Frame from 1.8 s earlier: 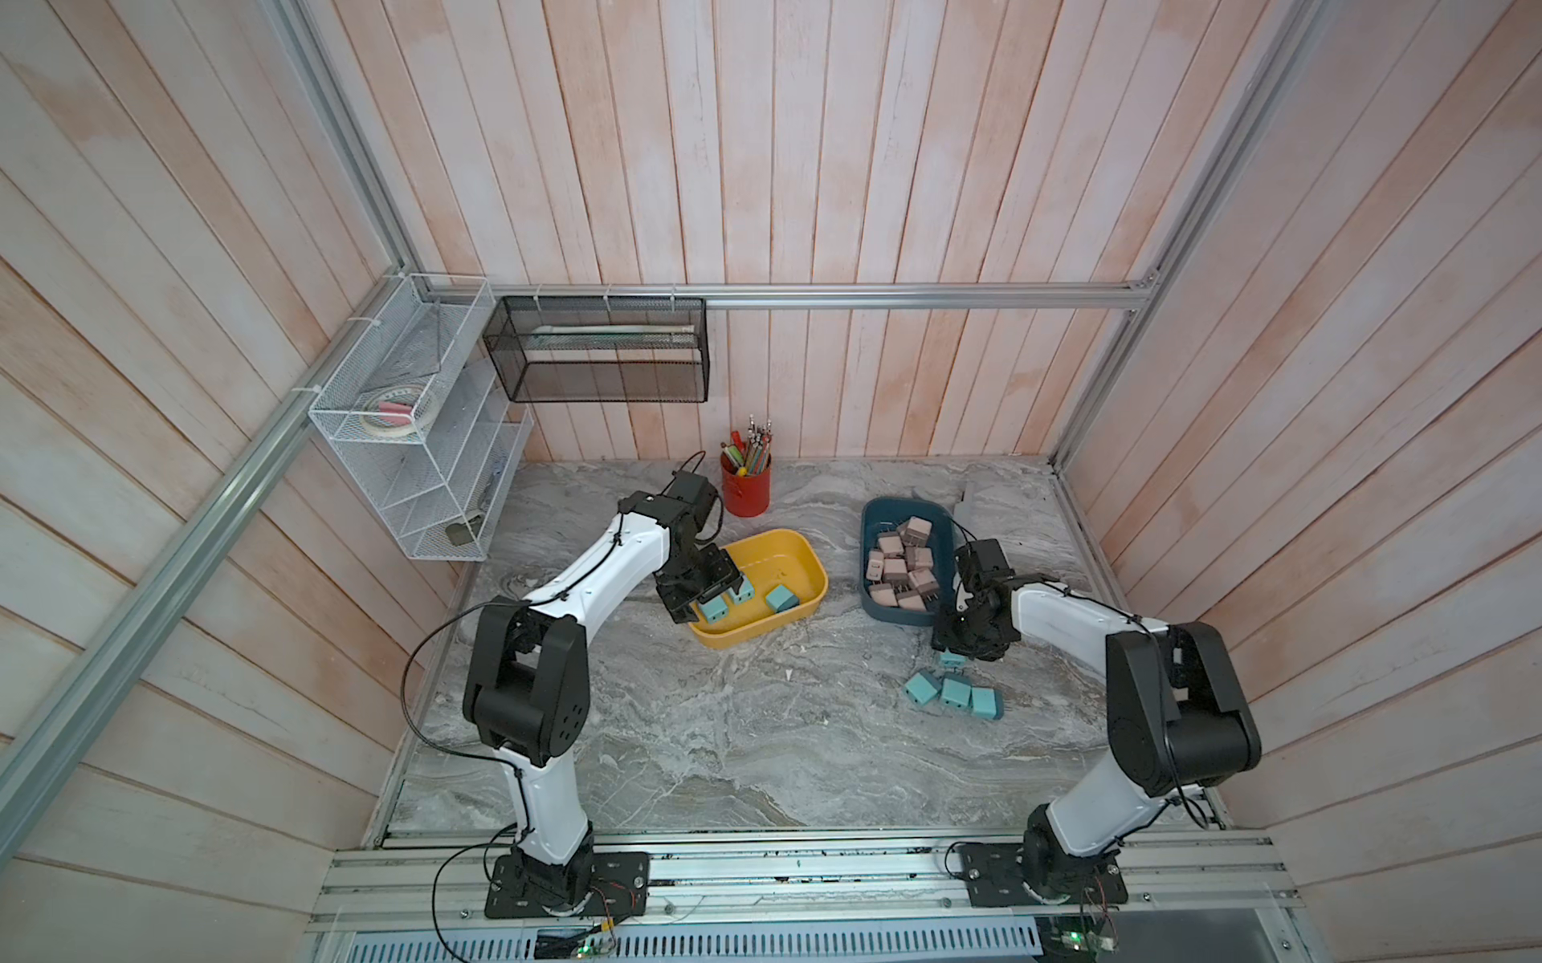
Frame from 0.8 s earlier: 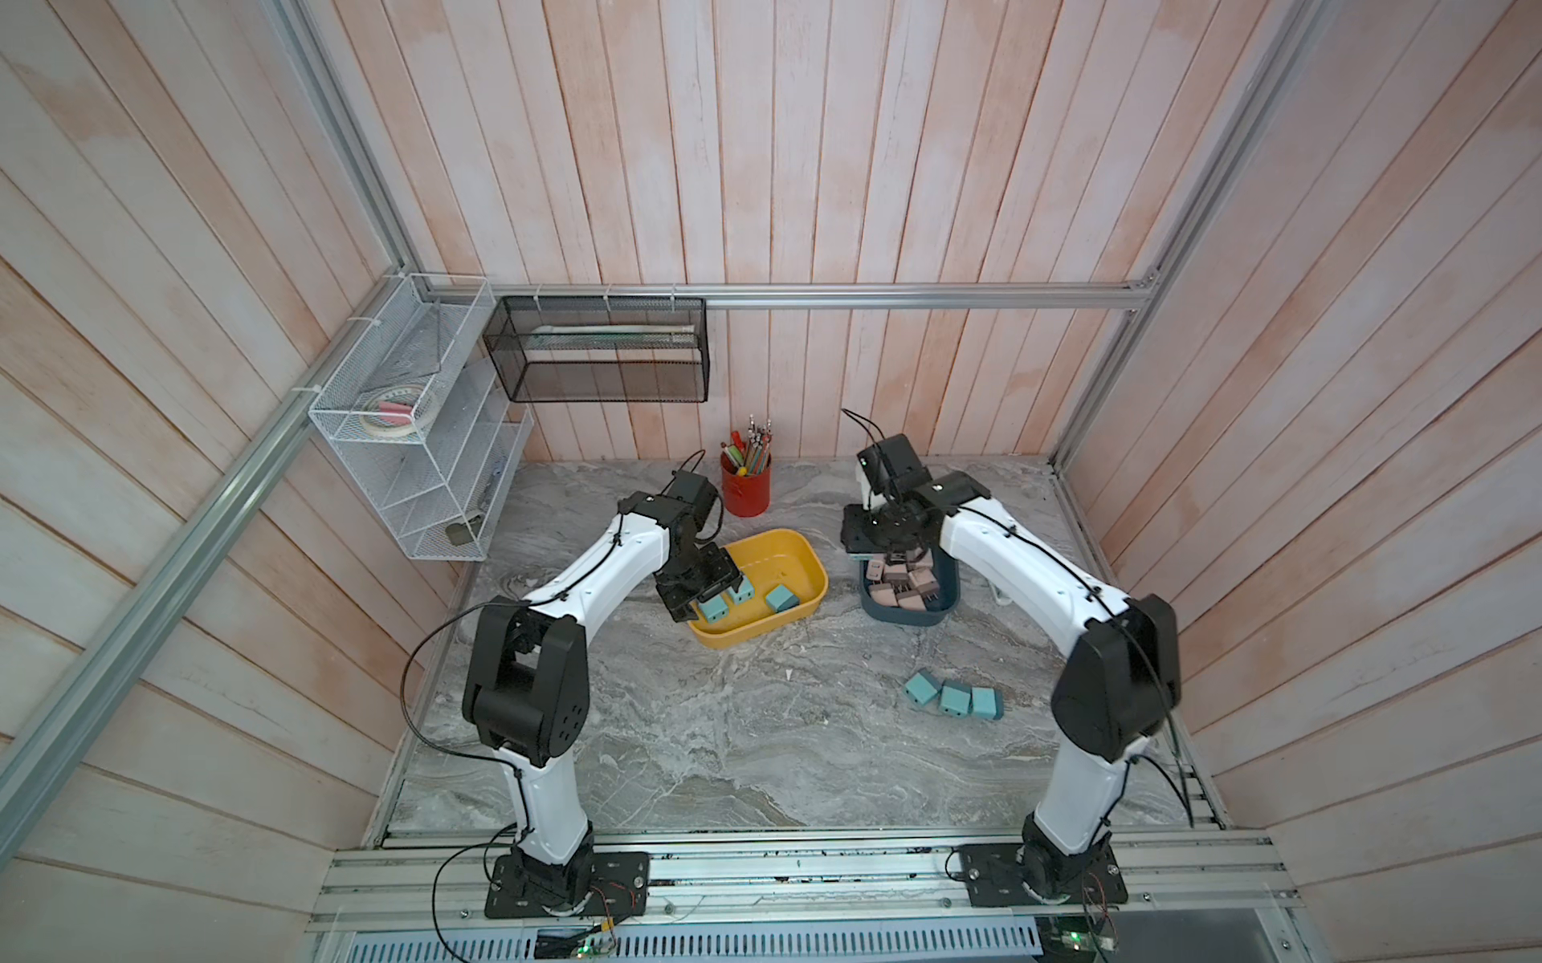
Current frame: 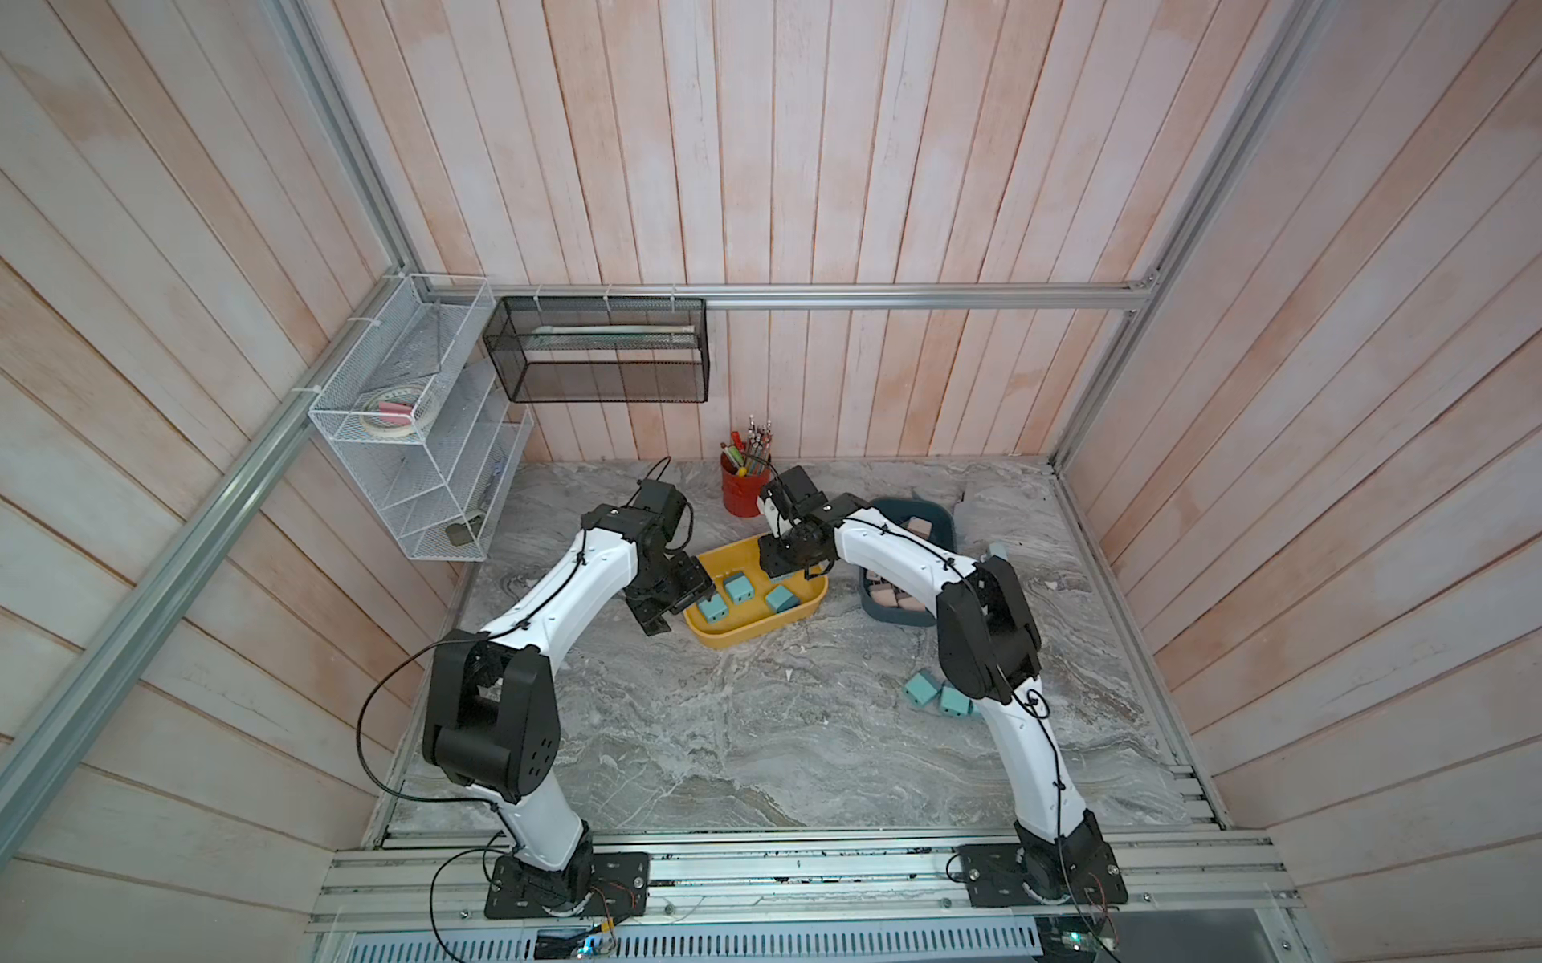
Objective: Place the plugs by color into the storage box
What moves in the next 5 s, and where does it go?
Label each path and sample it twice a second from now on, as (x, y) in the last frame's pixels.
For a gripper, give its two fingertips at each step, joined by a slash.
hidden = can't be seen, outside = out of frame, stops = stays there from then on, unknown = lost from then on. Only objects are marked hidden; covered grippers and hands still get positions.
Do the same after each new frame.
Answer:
robot's left gripper: (670, 626)/(708, 599) (670, 624)/(707, 598) (675, 612)/(712, 585) (682, 613)/(719, 587) (685, 613)/(722, 588) (689, 615)/(726, 590) (697, 618)/(734, 593) (697, 621)/(734, 597) (690, 618)/(726, 593) (682, 613)/(718, 587) (645, 610)/(680, 580)
robot's right gripper: (761, 565)/(782, 558) (755, 573)/(779, 565) (760, 536)/(795, 525) (841, 625)/(883, 619) (872, 672)/(914, 682) (883, 670)/(926, 684) (894, 679)/(938, 697) (889, 681)/(932, 694) (883, 678)/(909, 680) (789, 568)/(813, 566) (742, 588)/(763, 581)

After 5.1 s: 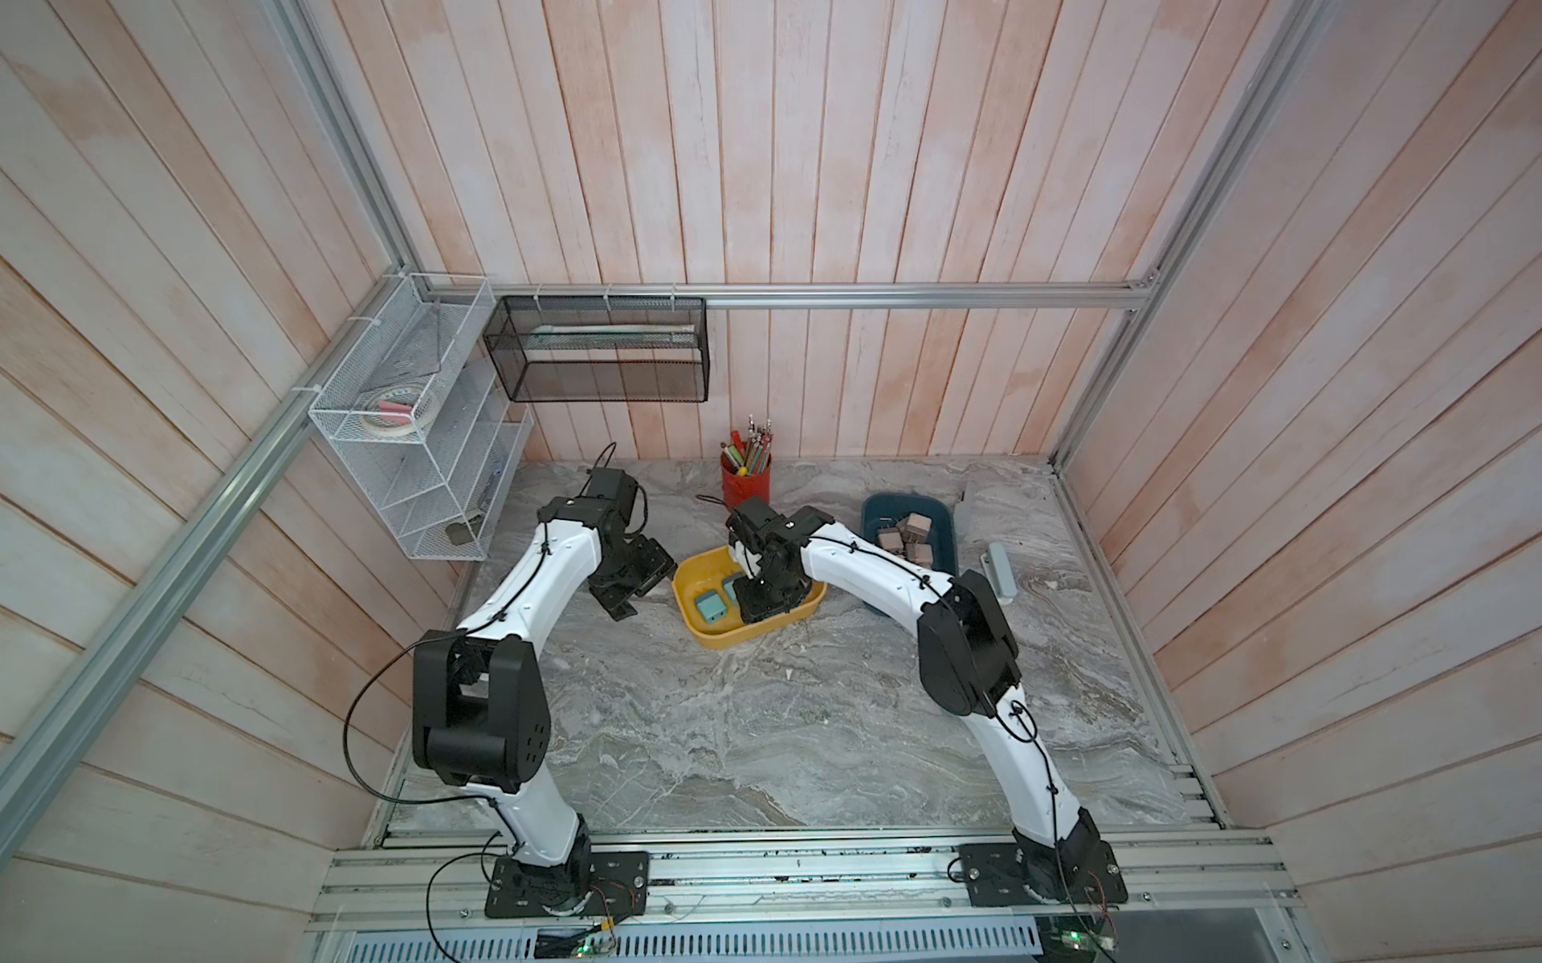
teal plug: hidden hidden (959, 701) (959, 701) (956, 703) (941, 710) (929, 706) (903, 695) (899, 691) (899, 695) (864, 659)
robot's right gripper: (743, 619)/(765, 611) (744, 636)/(764, 627) (750, 582)/(785, 570) (903, 620)/(947, 629) (925, 666)/(967, 682) (929, 690)/(972, 709) (904, 701)/(947, 719) (874, 671)/(916, 684) (873, 681)/(916, 689) (880, 686)/(905, 687) (853, 656)/(879, 656)

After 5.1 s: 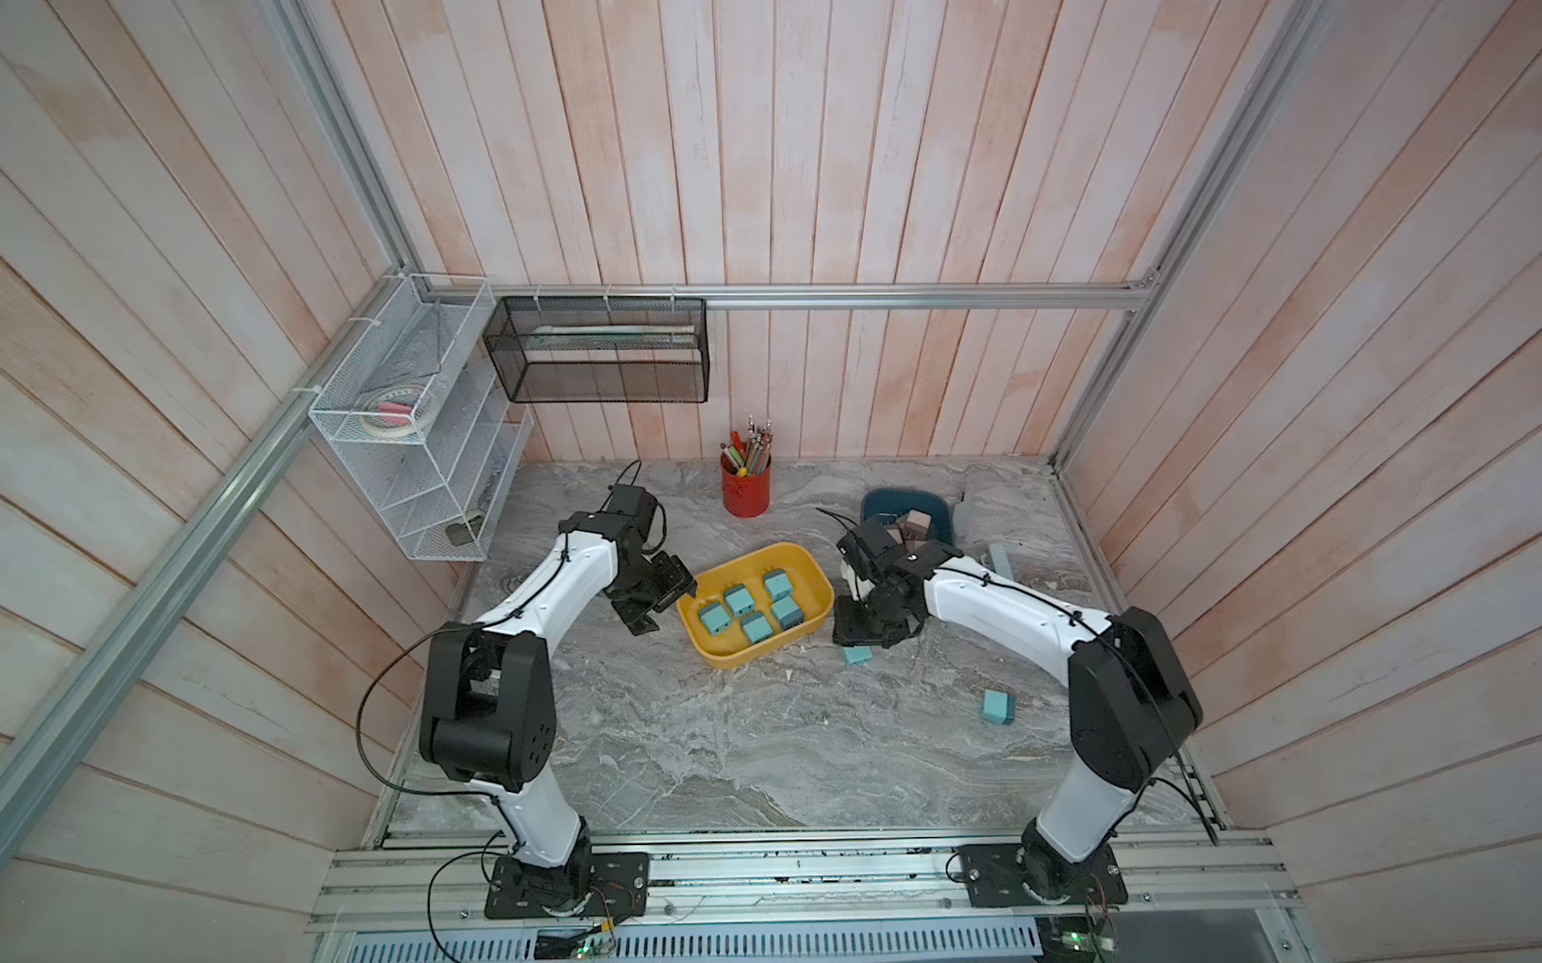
teal plug: (855, 650) (811, 611) (776, 603) (745, 622) (737, 643) stops
robot's left gripper: (658, 625)/(693, 596) (642, 631)/(676, 599) (627, 644)/(661, 610) (609, 651)/(643, 616) (609, 651)/(643, 616) (618, 650)/(652, 616) (662, 623)/(697, 595) stops
robot's right gripper: (835, 639)/(860, 638) (786, 591)/(809, 588) (752, 587)/(775, 582) (715, 623)/(737, 616) (717, 646)/(739, 638) (731, 604)/(769, 594) (950, 662)/(991, 688) (961, 680)/(1001, 712) (967, 672)/(1005, 708) (976, 672)/(1018, 707) (972, 694)/(1009, 745)

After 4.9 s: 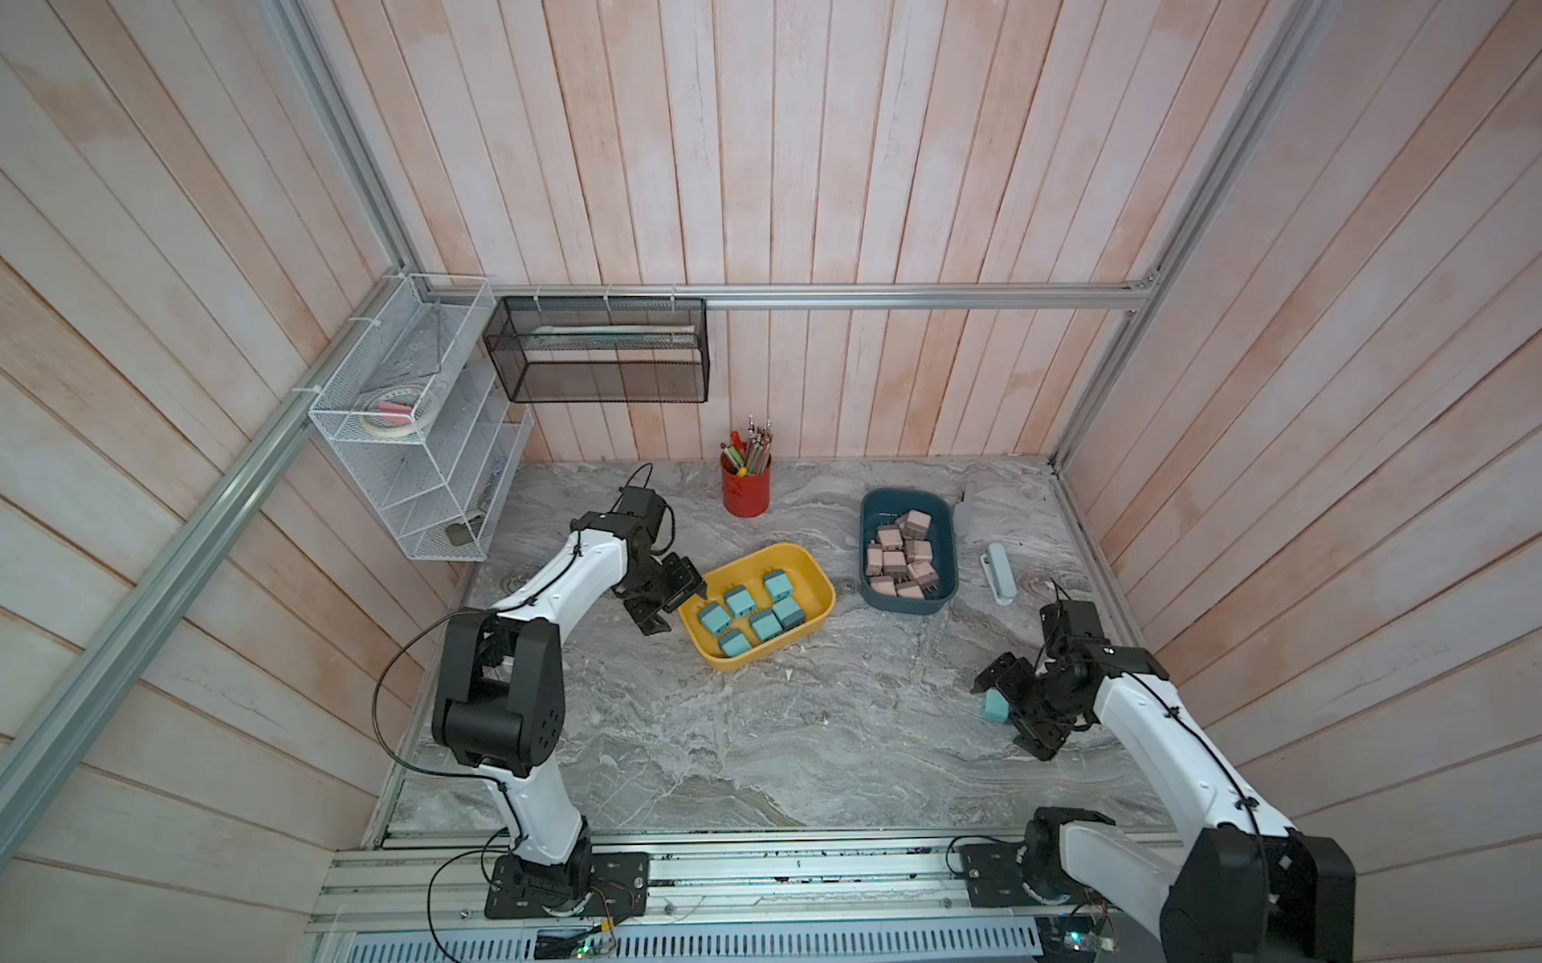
teal plug: (995, 705) (995, 705) (981, 693) (969, 695) (899, 613) (788, 566) (800, 595) stops
robot's left gripper: (671, 626)/(705, 597) (672, 624)/(706, 595) (672, 624)/(706, 595) (672, 623)/(706, 594) (670, 619)/(704, 590) (649, 616)/(682, 585) (649, 618)/(682, 587) (648, 617)/(682, 586) (640, 585)/(674, 555) (576, 585)/(628, 549) (546, 626)/(603, 601)
robot's right gripper: (976, 690)/(1014, 739) (971, 679)/(1008, 726) (953, 664)/(993, 692) (953, 687)/(978, 696) (900, 613)/(925, 620) (773, 559)/(795, 560) (784, 594)/(806, 590) (775, 601)/(807, 590) (809, 539)/(861, 531) (969, 607)/(1027, 626) (1003, 626)/(1066, 648)

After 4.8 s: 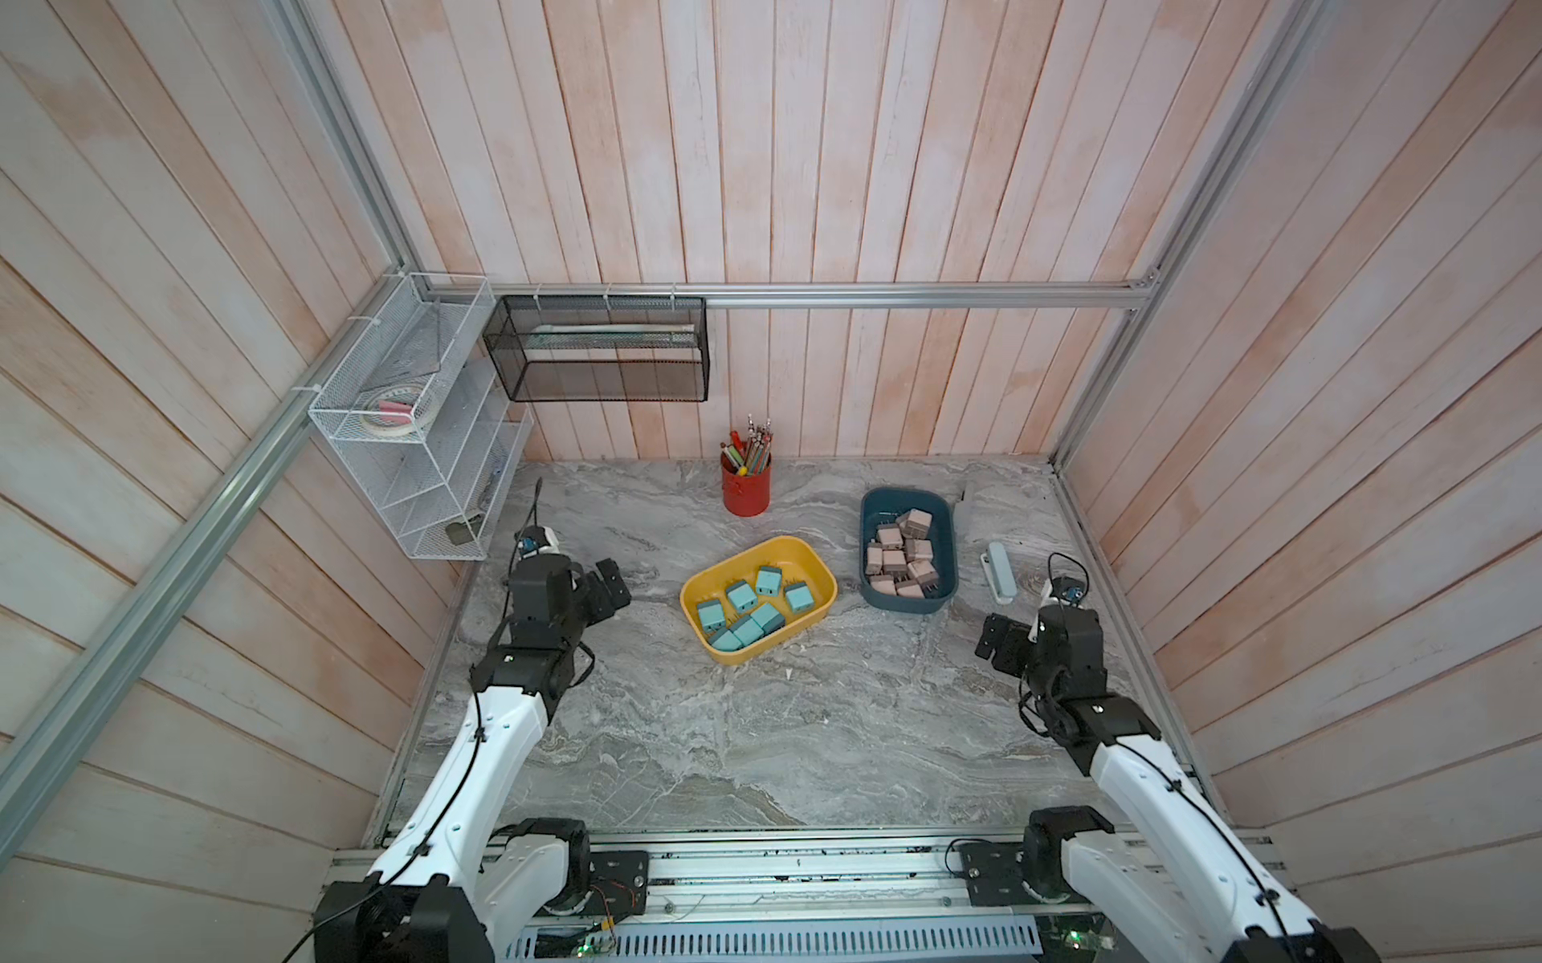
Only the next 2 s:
robot's right gripper: (989, 620)/(1049, 641) (1006, 629)/(1069, 651) (1011, 633)/(1073, 656) (991, 583)/(1052, 595) (1000, 580)/(1061, 594)

